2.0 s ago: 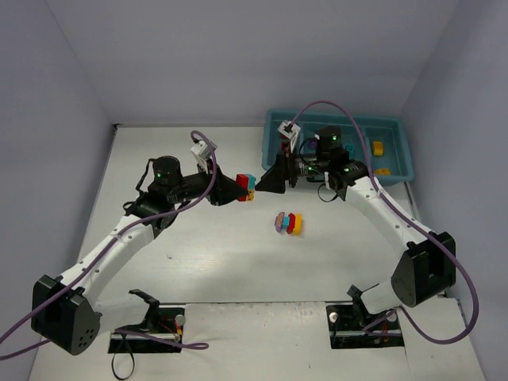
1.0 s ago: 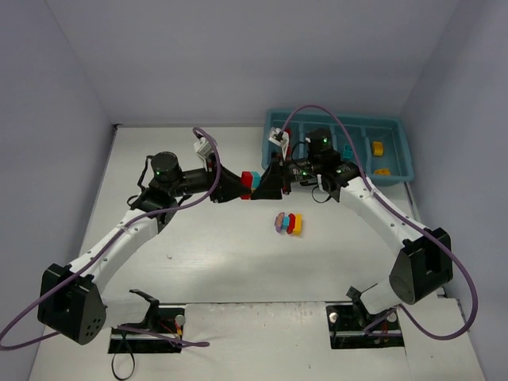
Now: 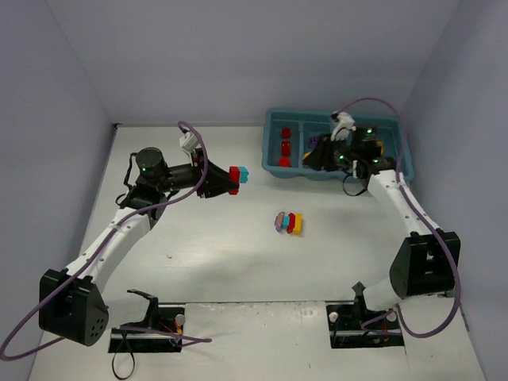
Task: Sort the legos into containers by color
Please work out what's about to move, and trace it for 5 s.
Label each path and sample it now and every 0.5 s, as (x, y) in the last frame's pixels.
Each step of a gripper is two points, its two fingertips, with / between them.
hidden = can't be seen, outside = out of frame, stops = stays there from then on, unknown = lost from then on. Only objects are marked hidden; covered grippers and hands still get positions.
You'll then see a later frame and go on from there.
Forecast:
small yellow lego brick: (307, 157) hidden (376, 160) hidden (376, 160) (376, 160) (376, 160) hidden hidden (376, 160) hidden
teal square lego brick: (243, 175) (240, 179) (238, 183) (240, 184) (241, 184) (242, 184) (242, 184) (279, 162) (347, 145) (347, 147) hidden
red rectangular lego brick: (234, 180) (230, 185) (229, 189) (231, 189) (232, 189) (232, 190) (233, 189) (233, 189) (229, 188) (226, 177) (257, 147)
robot's left gripper: (236, 180)/(238, 184) (232, 184)/(234, 188) (230, 187)/(233, 191) (233, 190)/(235, 194) (234, 188)/(235, 192) (234, 188)/(236, 192) (235, 189)/(237, 193) (234, 188)/(236, 193) (229, 186)/(232, 190) (226, 175)/(230, 177) (252, 143)/(257, 144)
robot's right gripper: (306, 161)/(313, 161) (375, 141)/(383, 145) (377, 133)/(392, 141) (274, 151)/(283, 145) (254, 187)/(254, 175) (242, 190)/(241, 181) (239, 190)/(238, 183) (284, 165)/(287, 160) (350, 133)/(359, 135) (345, 136)/(364, 142) (341, 136)/(361, 145)

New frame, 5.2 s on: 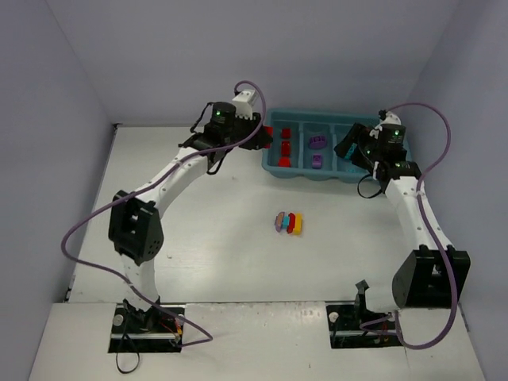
red rectangular lego brick: (268, 137) (277, 153) stops
robot's left gripper: (263, 139)/(269, 140) (273, 136)/(286, 138) (265, 135)/(281, 138) (227, 184)/(245, 188) (212, 198)/(230, 201) (205, 208)/(223, 210) (200, 210)/(219, 213) (200, 213)/(218, 216) (196, 219)/(215, 221) (203, 220)/(220, 221) (216, 215)/(232, 216)
robot's right gripper: (337, 149)/(357, 158) (328, 183)/(348, 192) (299, 198)/(317, 202) (284, 214)/(305, 216) (281, 217)/(292, 217) (275, 227)/(287, 227) (271, 228)/(277, 227) (290, 161)/(296, 161) (310, 148)/(322, 149) (309, 159)/(325, 159) (300, 212)/(320, 212)

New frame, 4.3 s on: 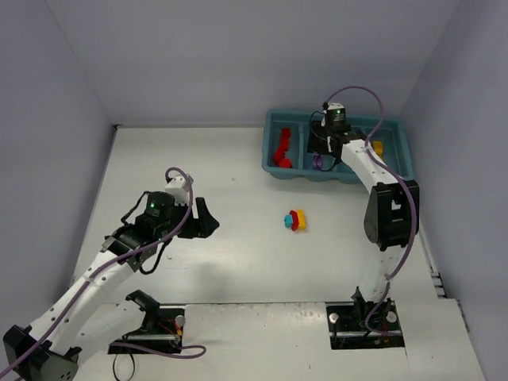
small teal lego brick: (288, 221) (288, 221) (288, 221) (288, 221) (288, 221) (282, 216) (269, 199) (260, 201) (257, 198) (250, 195) (237, 194)
red oval lego brick: (294, 220) (294, 220) (294, 220) (294, 220) (294, 220) hidden (274, 196) (267, 198) (262, 195) (255, 193) (242, 193)
long yellow lego brick: (301, 219) (301, 219) (301, 219) (301, 219) (300, 220) hidden hidden hidden hidden (259, 190) (249, 192)
robot's left gripper: (198, 221)/(216, 222) (211, 220)/(228, 221) (219, 215)/(235, 215) (220, 215)/(236, 215) (220, 214)/(236, 214) (222, 211)/(238, 210) (237, 199)/(252, 196) (249, 195)/(262, 192) (255, 198)/(267, 195) (259, 196)/(264, 195) (242, 192)/(245, 196)
robot's right gripper: (310, 149)/(324, 150) (299, 191)/(320, 190) (295, 215)/(315, 214) (289, 221)/(308, 220) (286, 228)/(305, 225) (288, 227)/(300, 225) (272, 208)/(283, 204) (264, 211)/(274, 205) (260, 209)/(270, 203) (256, 212)/(273, 201) (253, 215)/(263, 200)

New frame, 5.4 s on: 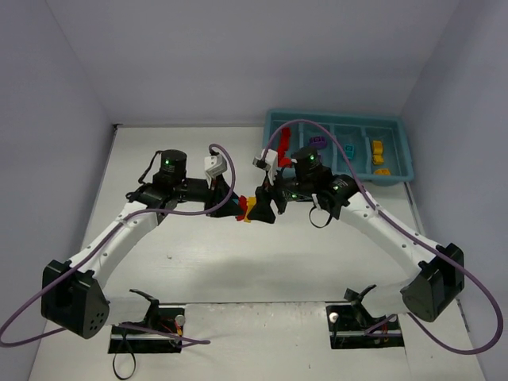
long yellow lego brick: (250, 210) (249, 213) (280, 194) (360, 156) (381, 147) (380, 150) stops
robot's left gripper: (242, 204)/(243, 210) (242, 207)/(243, 214) (240, 205)/(241, 211) (240, 198)/(242, 204) (239, 194)/(241, 199) (241, 196)/(243, 201) (241, 201)/(242, 207) (241, 200)/(242, 206) (241, 199)/(242, 205) (240, 200)/(241, 210) (236, 200)/(237, 211)
robot's right gripper: (248, 217)/(254, 200) (247, 218)/(249, 210) (269, 210)/(272, 203) (366, 151)/(376, 154) (389, 138)/(402, 145) (320, 125)/(335, 126) (251, 182)/(256, 172) (243, 202)/(244, 189) (239, 204)/(240, 196) stops

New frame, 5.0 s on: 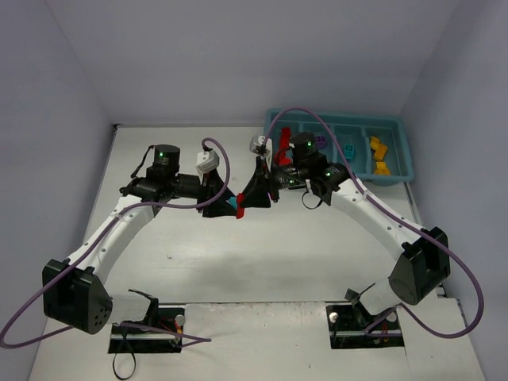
small teal lego brick: (233, 203) (235, 207) (232, 204) (227, 201) (221, 197) (224, 185) (227, 178) (229, 179) (232, 179) (236, 175) (238, 172)
red oval lego brick: (240, 206) (241, 209) (267, 165) (285, 142) (284, 146) hidden hidden hidden (284, 146) stops
robot's left gripper: (236, 200)/(237, 211) (237, 206)/(237, 211) (234, 202)/(234, 206) (227, 200)/(230, 204) (221, 194)/(224, 199) (222, 182)/(225, 189) (230, 174)/(233, 182) (231, 176)/(234, 183) (235, 176)/(237, 184) (238, 173)/(241, 180) (241, 168)/(244, 176)
robot's right gripper: (240, 205)/(240, 197) (243, 208)/(244, 201) (266, 182)/(271, 176) (283, 135)/(294, 133) (272, 138)/(287, 137) (232, 176)/(244, 174) (230, 174)/(239, 173) (239, 174)/(249, 173) (238, 178)/(246, 175) (235, 177)/(241, 175) (235, 172)/(237, 172)

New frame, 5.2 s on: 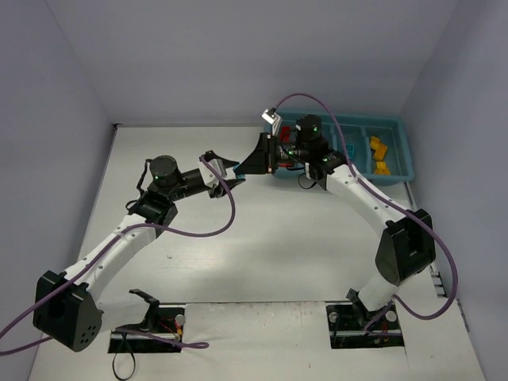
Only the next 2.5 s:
small teal lego brick: (239, 171) hidden hidden (342, 151) stops
robot's left gripper: (240, 165)/(245, 178) (204, 170)/(225, 183) (172, 201)/(198, 204) (162, 202)/(189, 202) (146, 192)/(175, 189) (142, 196)/(172, 192)
robot's right gripper: (236, 171)/(239, 171) (322, 139)/(331, 140) (342, 138)/(359, 142) (352, 116)/(383, 124) (372, 154)/(410, 161) (358, 176)/(395, 182)

